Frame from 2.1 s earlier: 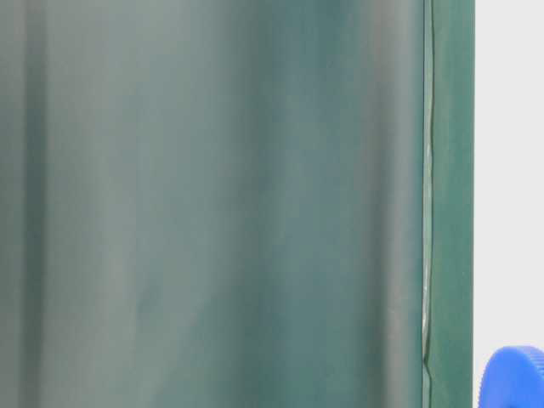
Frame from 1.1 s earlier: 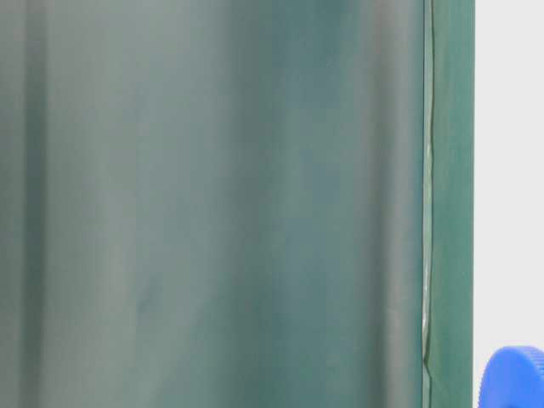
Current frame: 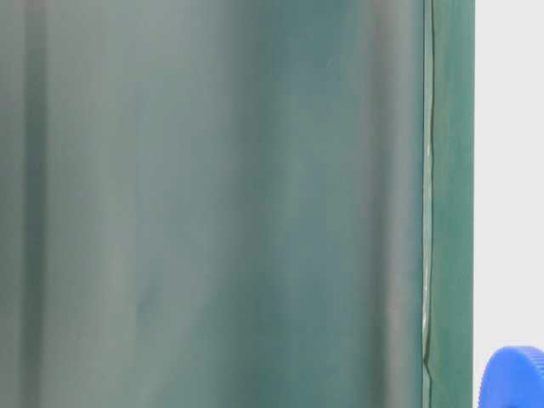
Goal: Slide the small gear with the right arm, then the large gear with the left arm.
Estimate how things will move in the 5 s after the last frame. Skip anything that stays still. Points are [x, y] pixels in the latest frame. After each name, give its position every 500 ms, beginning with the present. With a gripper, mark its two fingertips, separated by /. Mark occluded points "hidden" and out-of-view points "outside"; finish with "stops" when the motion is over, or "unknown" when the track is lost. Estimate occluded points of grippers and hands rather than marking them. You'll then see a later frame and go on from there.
small blue gear: hidden hidden hidden hidden hidden hidden [502, 193] [507, 282] [510, 299] [510, 264] [509, 166]
right gripper: outside outside outside outside outside outside [477, 198]/[477, 191] [481, 288]/[482, 281] [484, 305]/[485, 299] [484, 306]/[485, 299] outside

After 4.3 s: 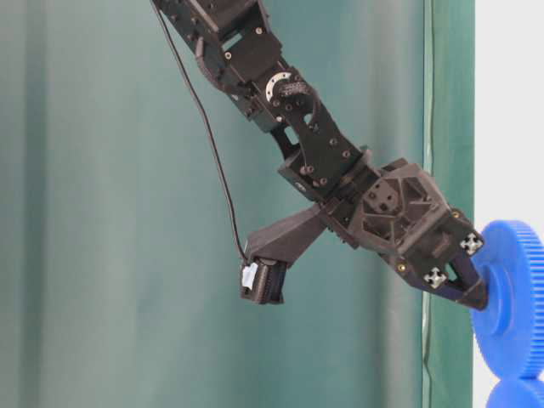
small blue gear: [510, 299] [509, 201] [508, 103] [507, 5] hidden hidden hidden hidden hidden hidden hidden

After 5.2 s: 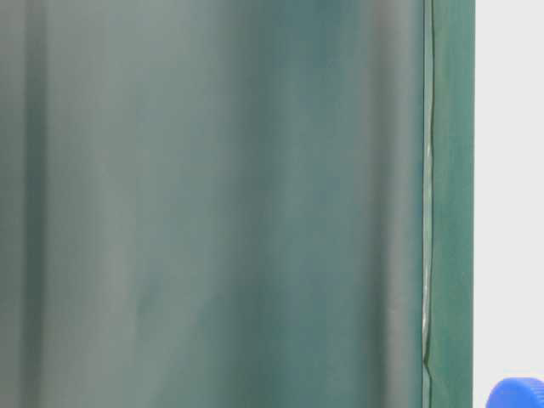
large blue gear: [518, 405] [518, 405] [518, 406] [518, 406] [510, 360] [497, 206] [495, 83] [501, 38] [502, 31] [501, 123] [499, 236]
left gripper: outside outside outside outside outside [469, 201]/[471, 208] [468, 76]/[469, 83] [476, 25]/[479, 32] [478, 17]/[481, 24] [475, 111]/[478, 118] [471, 226]/[473, 233]

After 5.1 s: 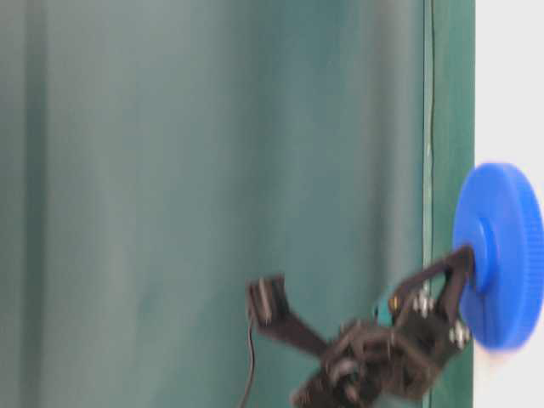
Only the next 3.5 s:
large blue gear: [499, 257] [508, 359] [512, 399] [512, 402] stops
left gripper: [470, 247]/[473, 254] [476, 324]/[479, 331] outside outside outside outside outside outside

